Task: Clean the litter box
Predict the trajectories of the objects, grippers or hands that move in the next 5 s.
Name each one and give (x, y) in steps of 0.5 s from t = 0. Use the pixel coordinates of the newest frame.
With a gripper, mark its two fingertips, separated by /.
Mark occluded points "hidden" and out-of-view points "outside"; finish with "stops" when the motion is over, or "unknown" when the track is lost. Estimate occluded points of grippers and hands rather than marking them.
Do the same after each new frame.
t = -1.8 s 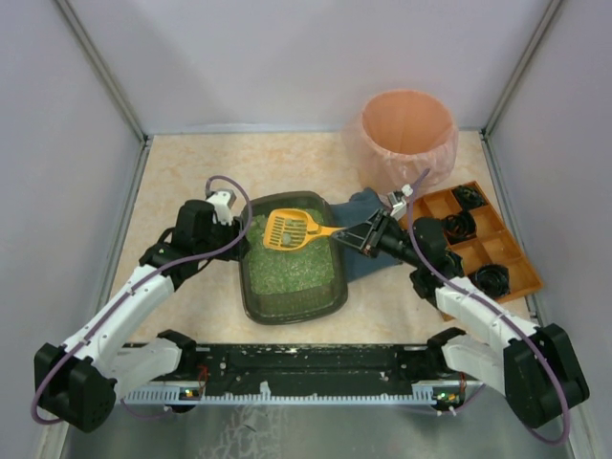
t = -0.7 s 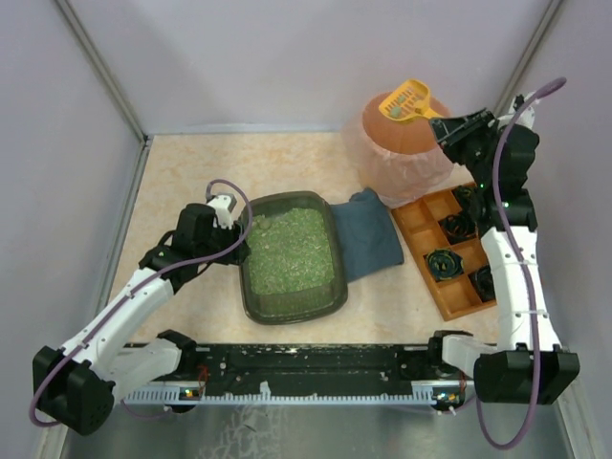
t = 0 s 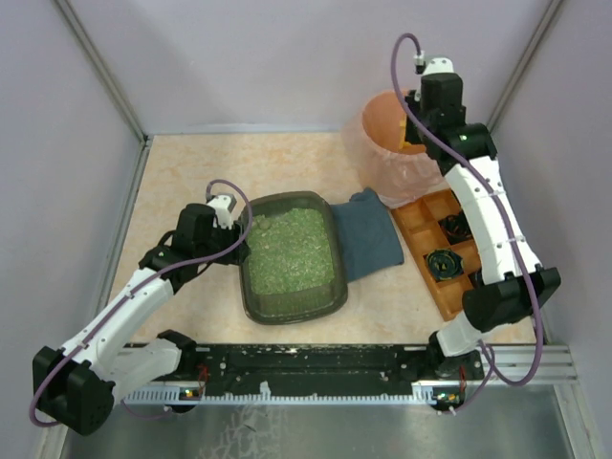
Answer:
yellow slotted litter scoop: (407, 132) (413, 114) (345, 137) (303, 213) (301, 228) (292, 222) (278, 226) (283, 231) (288, 236) (295, 237) (298, 233)
green litter clump: (264, 224) (264, 224) (264, 224) (264, 224) (264, 224) (264, 224) (263, 224) (265, 225) (268, 228) (277, 228) (285, 224)
robot's left gripper: (234, 248)/(250, 250) (234, 248)/(250, 250) (234, 248)/(249, 250) (234, 242)/(250, 244) (239, 227)/(253, 228) (243, 231)/(251, 232) (243, 231)/(250, 232) (233, 222)/(246, 224) (227, 218)/(242, 219) stops
robot's right gripper: (412, 127)/(417, 126) (416, 117)/(421, 116) (370, 149)/(373, 149) (328, 215)/(331, 217) (318, 219)/(321, 221) (306, 212)/(309, 214) (289, 221)/(292, 222) (294, 233)/(297, 235) (305, 237)/(308, 239) (324, 245)/(326, 246) (333, 239)/(333, 240)

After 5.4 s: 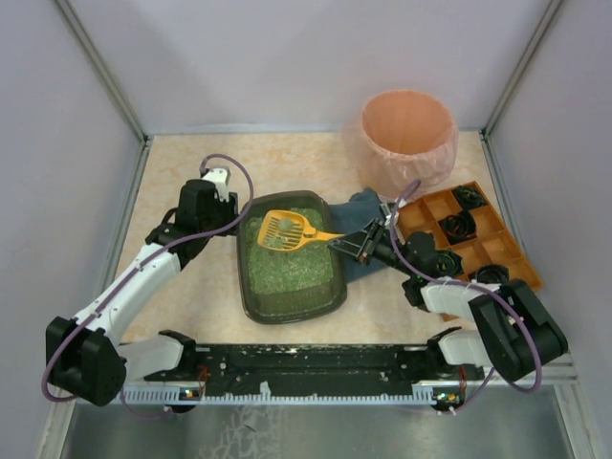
yellow slotted litter scoop: (294, 232) (298, 227) (299, 229) (300, 233) (297, 230) (306, 198) (360, 133) (408, 115) (420, 115) (420, 109) (392, 127)
green litter clump: (285, 225) (286, 231) (288, 240) (291, 244) (287, 243) (296, 210) (347, 143) (396, 126) (407, 127) hidden hidden
robot's right gripper: (329, 240)/(329, 241) (328, 239)/(329, 241) (332, 241)/(332, 242) (332, 242)/(333, 243) (332, 240)/(332, 242) (337, 204)/(337, 206) (389, 143)/(389, 146) (433, 128)/(435, 131) (433, 125)/(437, 127) (440, 122)/(445, 122) (408, 118)/(413, 119)

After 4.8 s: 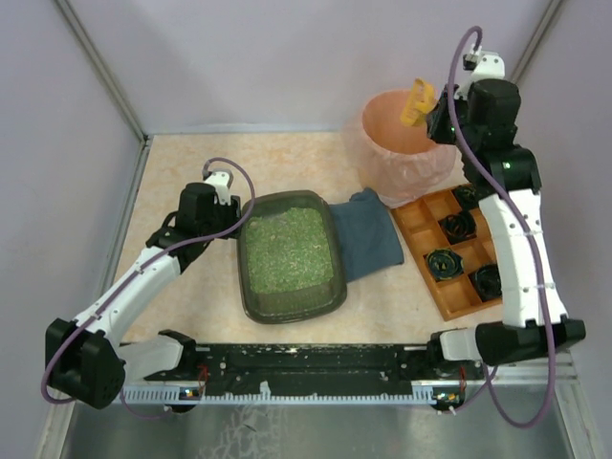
yellow slotted litter scoop: (421, 104) (350, 161) (301, 208) (294, 222) (286, 225) (277, 228) (278, 231) (282, 232) (296, 232) (309, 228) (308, 221)
robot's left gripper: (227, 220)/(242, 222) (228, 221)/(243, 223) (232, 225)/(246, 227) (236, 228)/(249, 230) (240, 232)/(251, 234) stops
robot's right gripper: (428, 116)/(433, 117) (356, 165)/(359, 166) (319, 207)/(323, 207) (310, 221)/(314, 222) (299, 222)/(303, 223) (289, 230)/(291, 231) (290, 237)/(293, 238) (297, 238)/(300, 240) (319, 236)/(322, 237) (320, 238)/(324, 237) (316, 232)/(320, 231)

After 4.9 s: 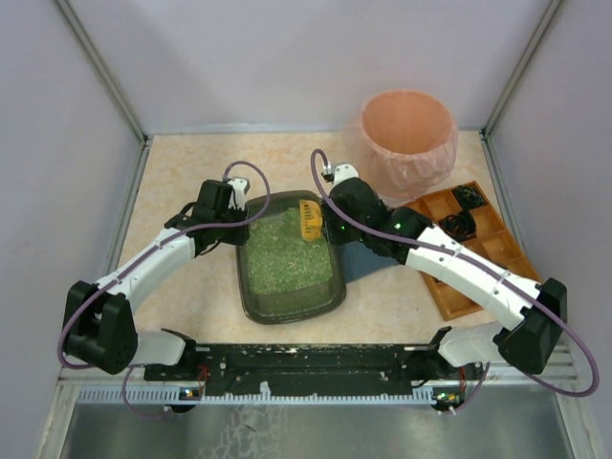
yellow slotted litter scoop: (313, 220) (297, 224) (281, 228) (276, 229) (275, 230) (274, 231) (275, 232) (279, 233) (281, 231) (285, 229) (300, 230)
green litter clump: (254, 225) (254, 225) (254, 225) (254, 225) (253, 225) (253, 225) (255, 226) (259, 227) (261, 224) (267, 223) (294, 231)
robot's left gripper: (240, 234)/(249, 236) (240, 234)/(249, 236) (240, 234)/(249, 236) (240, 234)/(249, 236) (239, 234)/(247, 236) (239, 234)/(247, 236) (239, 234)/(247, 236) (239, 234)/(247, 236) (232, 218)/(243, 220) (224, 214)/(236, 215) (223, 214)/(235, 215)
robot's right gripper: (323, 230)/(328, 229) (297, 228)/(301, 229) (294, 230)/(297, 231) (283, 228)/(286, 230) (289, 236)/(292, 237) (291, 238)/(293, 239) (295, 238)/(297, 240) (301, 240)/(303, 241) (302, 238)/(304, 240) (313, 242)/(315, 243) (329, 249)/(330, 250)

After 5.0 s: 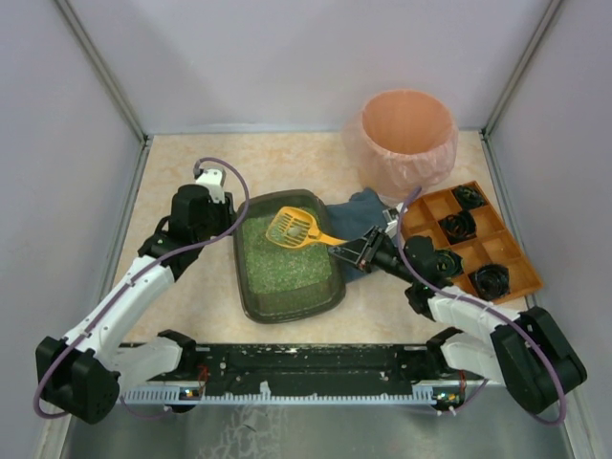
yellow slotted litter scoop: (300, 230) (298, 230) (298, 233) (299, 230) (301, 223) (311, 190) (360, 127) (417, 121) (415, 123) (396, 128) (316, 191)
green litter clump: (294, 231) (286, 240) (286, 239) (288, 236) (290, 231) (298, 197) (345, 133) (400, 128) (383, 136) hidden hidden
robot's left gripper: (223, 214)/(235, 215) (224, 214)/(236, 216) (224, 214)/(236, 216) (228, 217)/(240, 218) (231, 239)/(243, 239) stops
robot's right gripper: (329, 249)/(330, 250) (328, 247)/(328, 249) (326, 250)/(327, 252) (331, 243)/(332, 245) (331, 240)/(332, 241) (328, 215)/(329, 217) (387, 151)/(388, 153) (433, 144)/(436, 146) (424, 137)/(428, 138) (415, 131)/(419, 131) (332, 207)/(336, 206)

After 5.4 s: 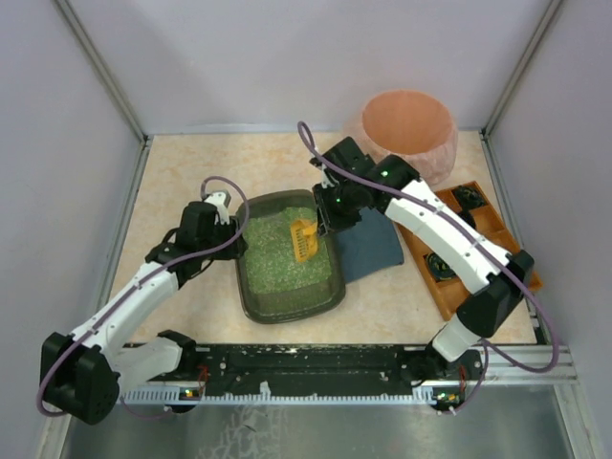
yellow slotted litter scoop: (306, 237) (311, 248) (310, 256) (289, 261) (284, 263) (289, 259) (294, 250) (294, 243) stops
robot's right gripper: (320, 235)/(324, 234) (325, 246)/(330, 245) (324, 257)/(328, 257) (299, 271)/(303, 272) (292, 278)/(295, 279) (303, 275)/(305, 276) (314, 269)/(316, 270) (316, 265)/(317, 266) (319, 260)/(320, 262) stops

